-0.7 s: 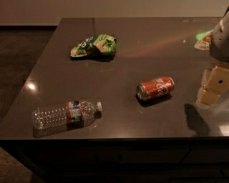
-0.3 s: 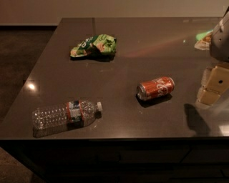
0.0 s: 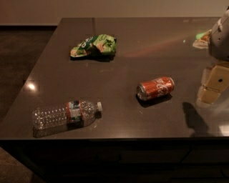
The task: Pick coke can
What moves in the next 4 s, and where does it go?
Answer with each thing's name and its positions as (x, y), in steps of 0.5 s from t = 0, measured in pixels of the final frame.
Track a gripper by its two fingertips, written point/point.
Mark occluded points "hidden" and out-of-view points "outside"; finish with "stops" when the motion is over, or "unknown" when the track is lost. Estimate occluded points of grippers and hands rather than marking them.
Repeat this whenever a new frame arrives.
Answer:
red coke can: (155, 89) (155, 89) (155, 89) (155, 89) (155, 89) (155, 89) (155, 82) (156, 73) (156, 63)
robot gripper: (194, 45)/(202, 106) (180, 47)/(194, 102) (169, 53)/(188, 103) (162, 58)/(184, 104) (158, 65)/(178, 103) (156, 73)/(171, 101) (156, 70)/(169, 94) (157, 61)/(168, 83) (159, 52)/(167, 72)

